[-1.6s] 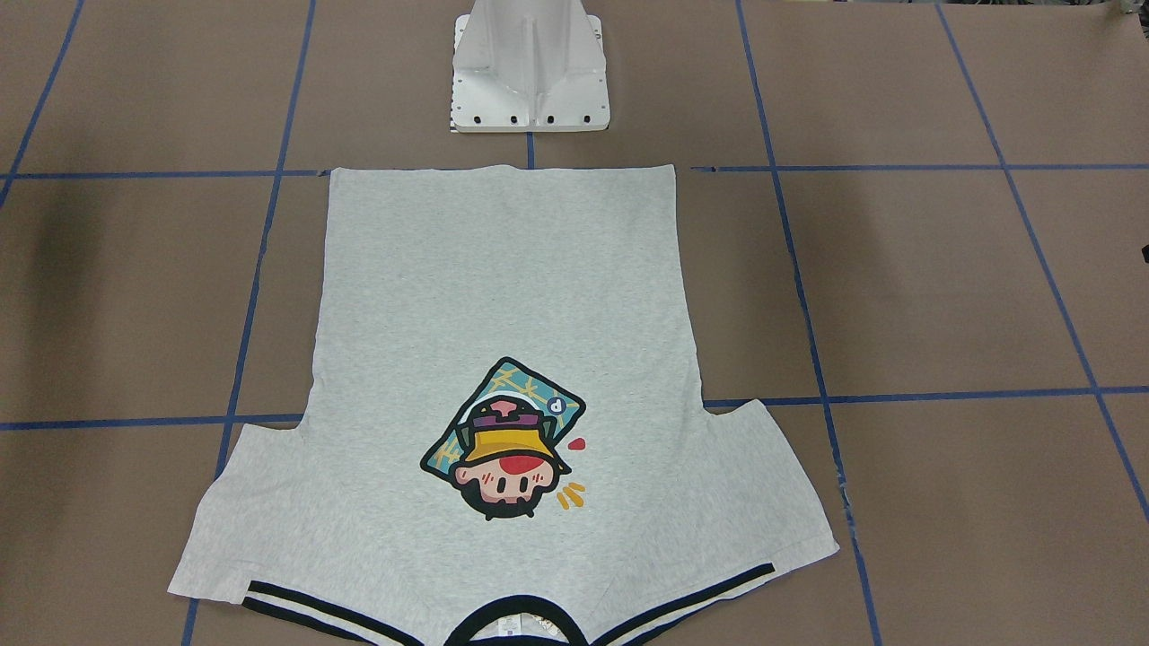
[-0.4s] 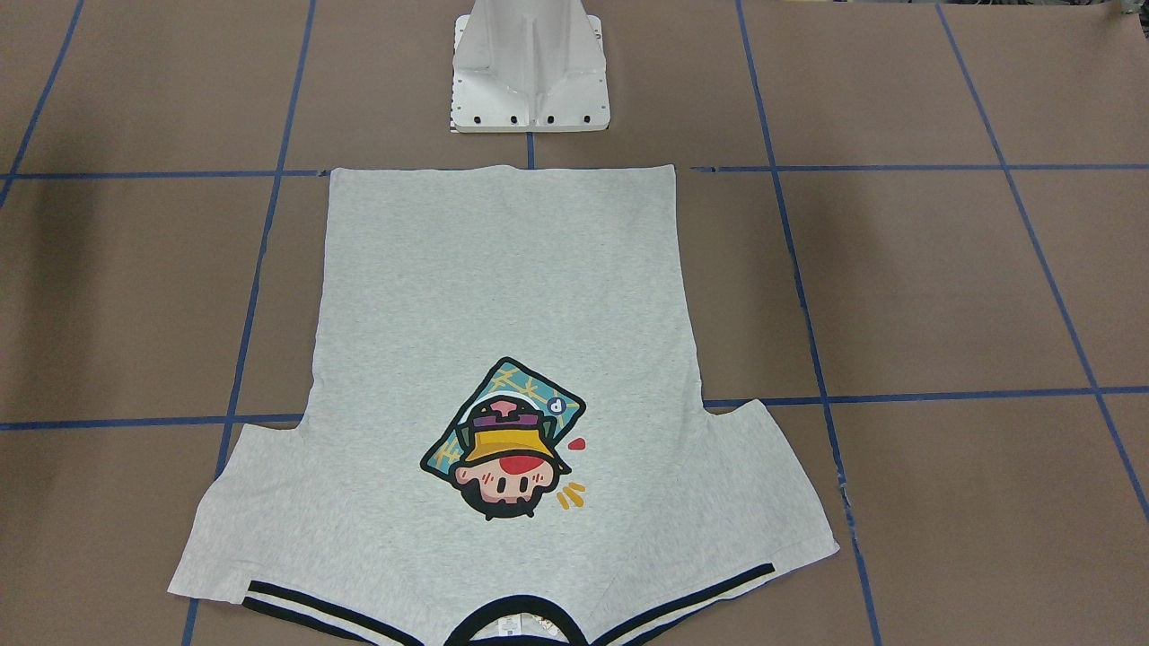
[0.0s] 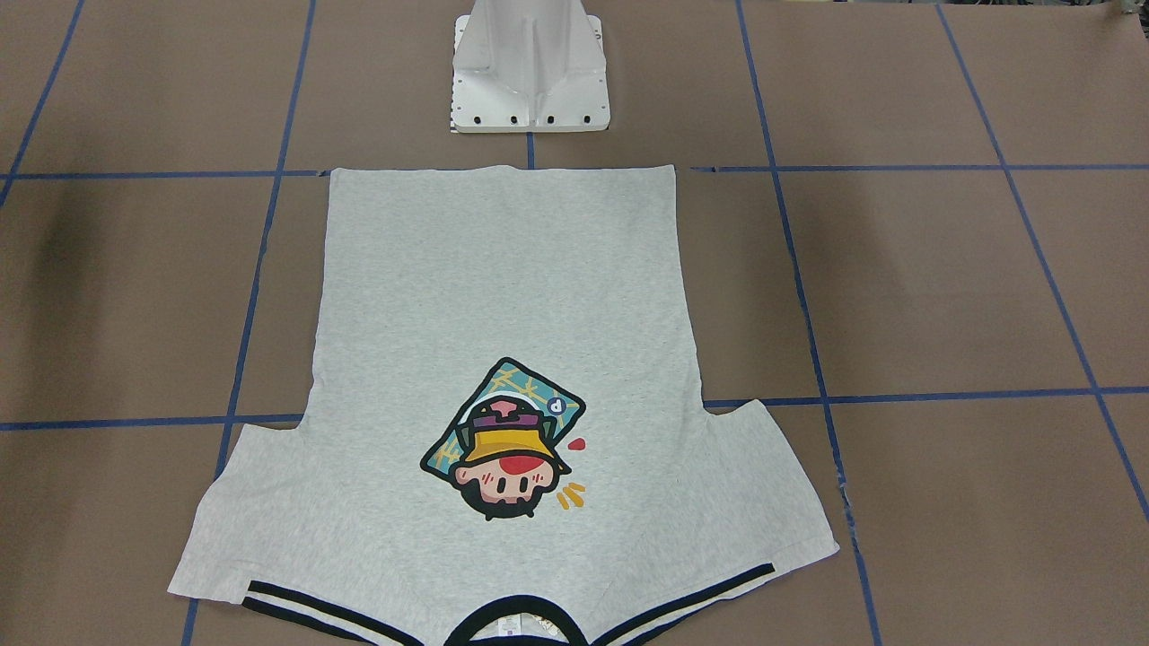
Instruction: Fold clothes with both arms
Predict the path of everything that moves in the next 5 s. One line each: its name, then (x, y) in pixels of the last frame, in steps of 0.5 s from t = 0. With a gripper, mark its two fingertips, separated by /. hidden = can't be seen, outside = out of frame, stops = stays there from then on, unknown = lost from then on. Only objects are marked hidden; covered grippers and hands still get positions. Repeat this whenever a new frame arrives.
robot's left gripper: outside outside outside outside outside outside outside outside outside outside outside/(1107, 311)
robot's right gripper: outside (62, 481)/outside (165, 568)/(96, 557) (179, 602)/(127, 581) (194, 596)/(156, 582) (190, 597)/(178, 593) (239, 595)/(238, 595) (340, 547)/(339, 547) (374, 580)/(373, 580) (366, 589)/(361, 587) (390, 570)/(341, 562)

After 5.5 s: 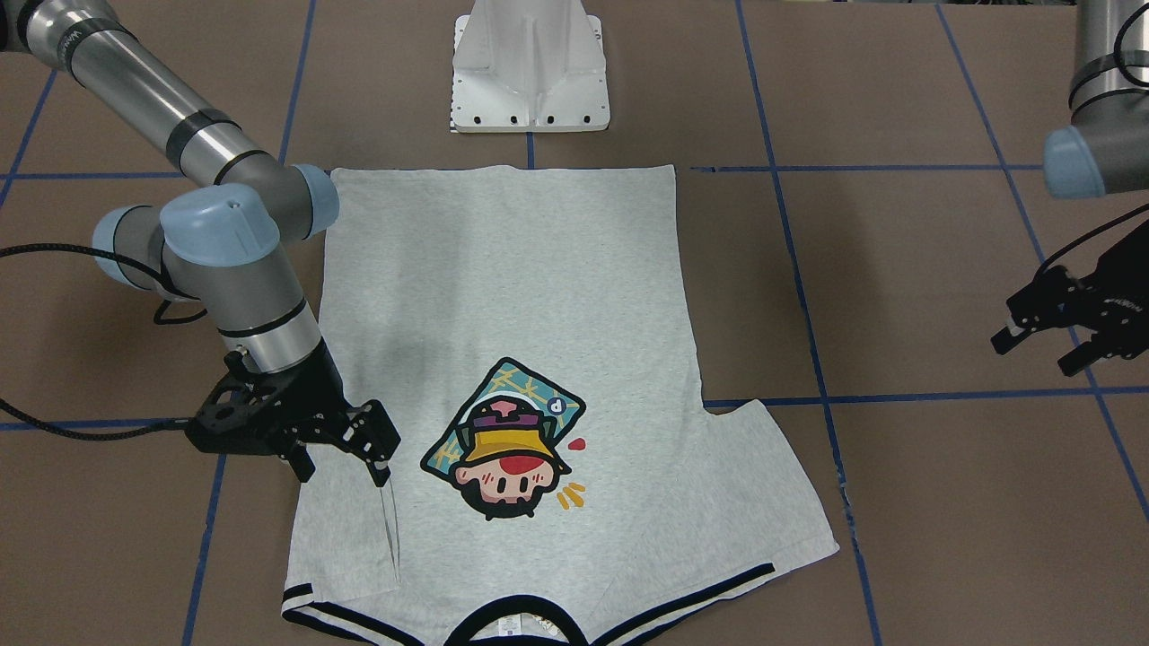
robot's left gripper: (1059, 373)/(995, 352) (923, 487)/(859, 474) (871, 530)/(814, 524) (850, 539)/(815, 536) (835, 543)/(805, 540) (793, 544)/(792, 544) (686, 510)/(685, 510) (646, 540)/(645, 540) (645, 547)/(628, 548) (590, 414)/(540, 403) (588, 302)/(541, 285)
robot's right gripper: (384, 482)/(315, 479) (363, 406)/(296, 410) (361, 381)/(295, 387) (364, 380)/(299, 385) (368, 379)/(303, 385) (370, 378)/(305, 384) (370, 379)/(304, 385) (360, 382)/(294, 386) (364, 384)/(298, 387) (399, 305)/(335, 301) (402, 215)/(352, 199)

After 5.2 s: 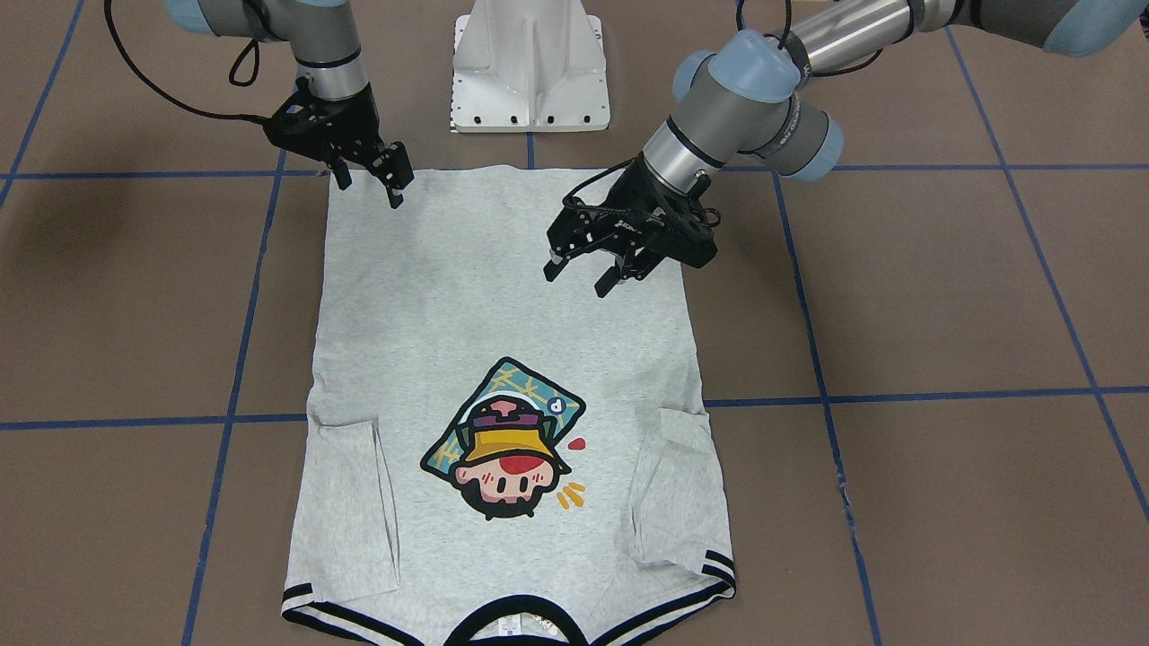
robot's left gripper: (596, 294)/(549, 278) (602, 292)/(555, 277) (602, 291)/(555, 275) (605, 290)/(558, 274) (608, 288)/(561, 272) (625, 239)/(579, 232) (661, 179)/(622, 183) (670, 170)/(635, 176) (670, 171)/(640, 178) (655, 170)/(654, 171) (685, 138)/(684, 138)
robot's right gripper: (388, 192)/(342, 174) (370, 180)/(333, 159) (364, 183)/(333, 164) (348, 185)/(329, 174) (340, 177)/(339, 176) (346, 167)/(344, 166) (344, 169)/(343, 169) (343, 170)/(342, 169) (345, 169)/(344, 168) (346, 168)/(345, 168) (369, 148)/(368, 148)

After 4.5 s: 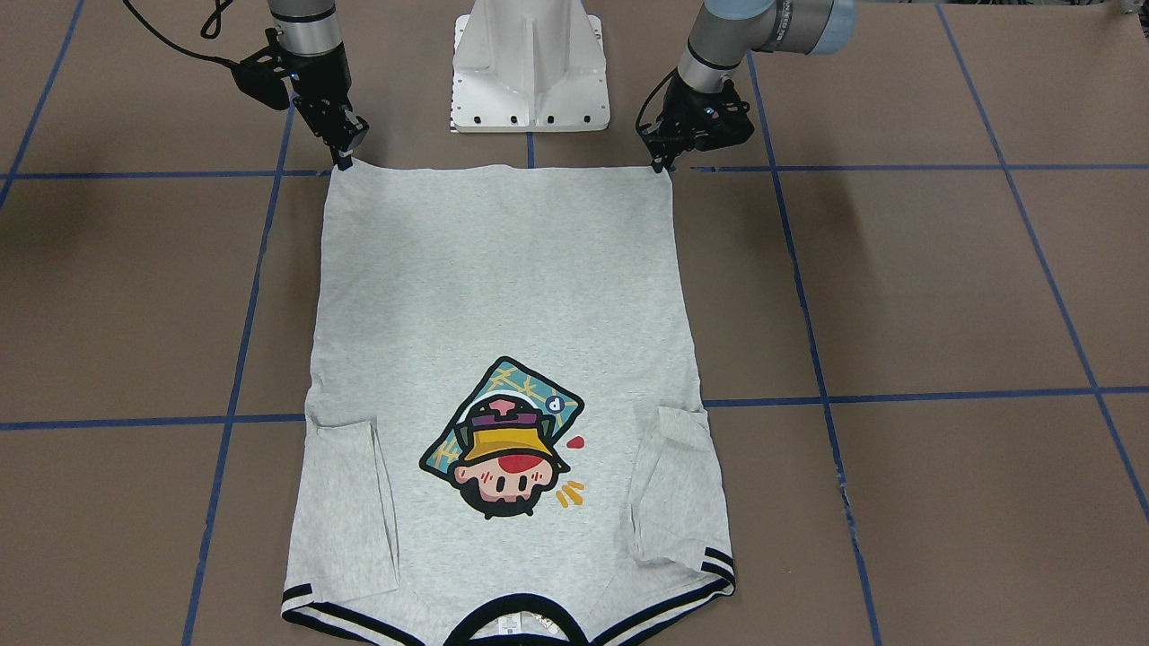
grey cartoon-print T-shirt: (508, 413) (519, 397) (530, 382) (535, 397) (537, 427) (540, 457) (539, 465) stops
robot's left gripper: (654, 171)/(653, 172) (684, 139)/(683, 140) (665, 113)/(664, 113) (663, 154)/(662, 154) (697, 303)/(696, 303) (755, 426)/(753, 427) (760, 480)/(759, 480) (758, 501)/(757, 501) (768, 507)/(752, 510) (778, 507)/(750, 512) (782, 507)/(755, 512)
robot's right gripper: (346, 168)/(345, 168) (368, 150)/(366, 149) (377, 132)/(375, 131) (360, 163)/(358, 162) (360, 284)/(358, 283) (336, 425)/(334, 424) (326, 510)/(324, 509) (315, 525)/(312, 524) (336, 539)/(305, 523) (365, 451)/(326, 430) (363, 363)/(330, 341)

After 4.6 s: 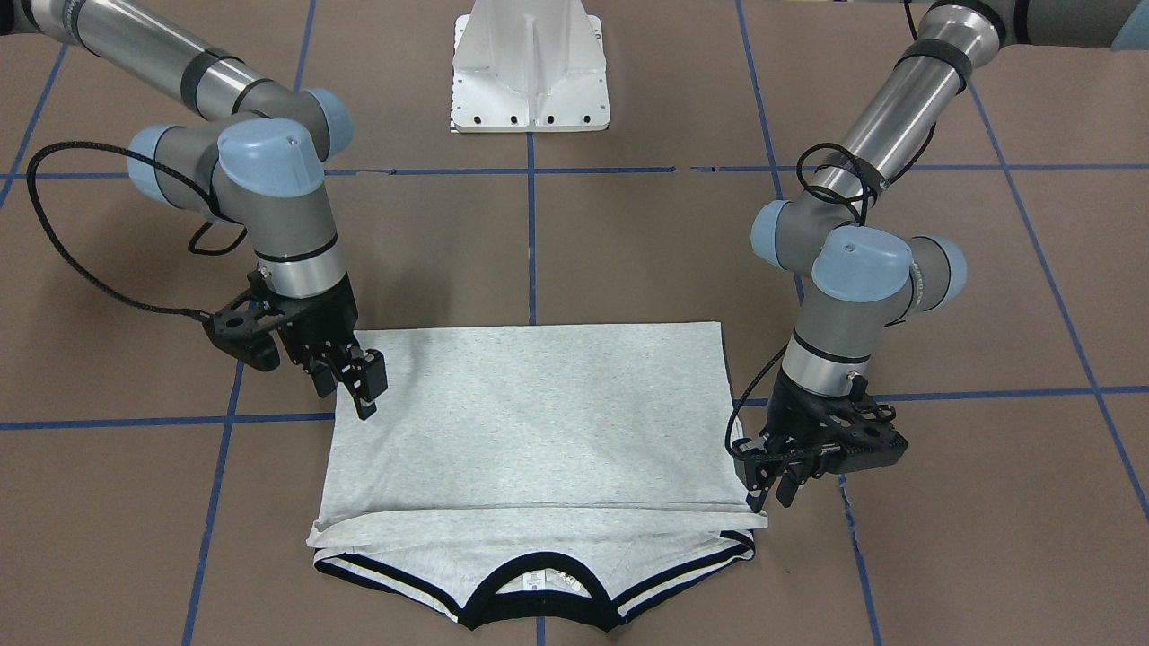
grey cartoon-print T-shirt: (537, 467) (537, 467) (537, 467) (533, 459) (501, 393) (468, 327) (443, 278) (434, 262) stops
robot's left gripper: (780, 507)/(751, 512) (782, 507)/(754, 512) (782, 506)/(754, 511) (782, 506)/(754, 511) (772, 502)/(744, 506) (747, 453)/(720, 455) (719, 366)/(678, 360) (670, 258)/(622, 249) (653, 237)/(606, 238) (647, 239)/(607, 241) (640, 242)/(611, 244)
robot's right gripper: (368, 416)/(330, 396) (363, 358)/(332, 336) (360, 351)/(332, 330) (349, 343)/(346, 341) (343, 302)/(342, 302) (350, 156)/(349, 156) (339, 72)/(330, 67) (379, 133)/(339, 111) (391, 219)/(346, 196) (390, 233)/(345, 210) (389, 243)/(344, 218)

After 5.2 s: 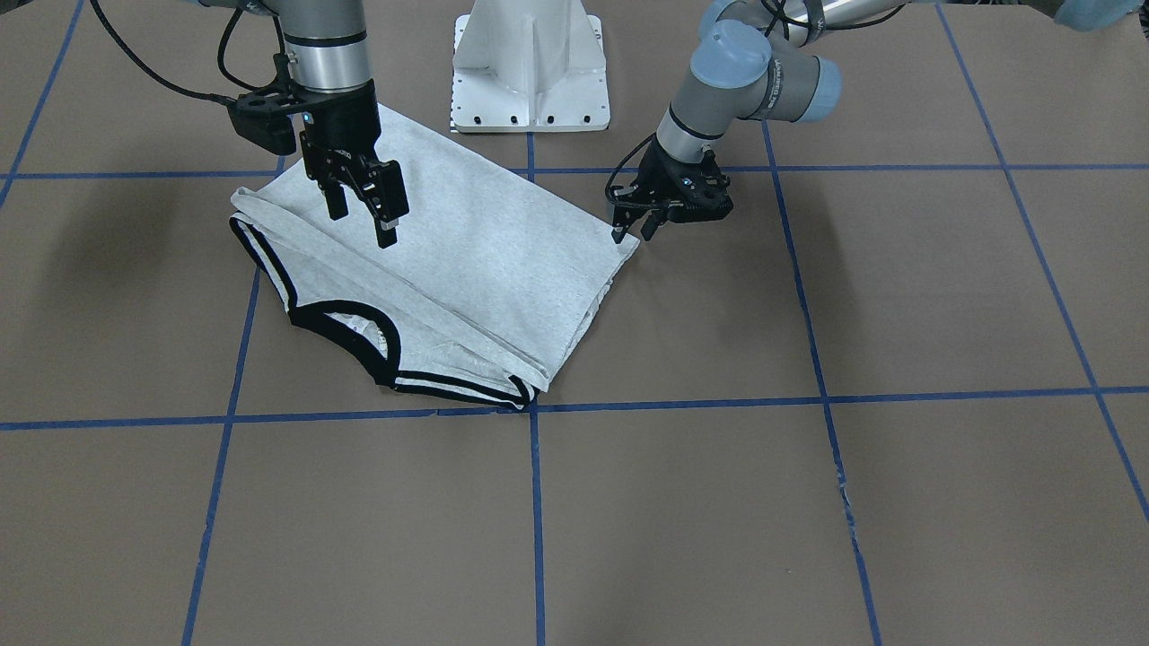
grey cartoon-print T-shirt: (434, 262) (434, 262) (434, 262) (438, 267) (470, 315) (502, 362) (511, 376) (515, 383) stops
robot's left gripper: (639, 242)/(612, 245) (637, 245)/(615, 247) (638, 249)/(620, 251) (638, 258)/(637, 258) (677, 342)/(676, 342) (660, 499)/(658, 499) (656, 558)/(653, 558) (681, 546)/(643, 551) (708, 518)/(668, 521) (714, 512)/(674, 514) (721, 501)/(681, 503)
robot's right gripper: (387, 250)/(342, 224) (386, 253)/(341, 227) (392, 261)/(347, 236) (395, 285)/(347, 261) (389, 289)/(341, 266) (395, 287)/(346, 265) (413, 276)/(364, 258) (431, 260)/(377, 244) (457, 223)/(397, 213) (472, 218)/(413, 221) (478, 222)/(421, 230)

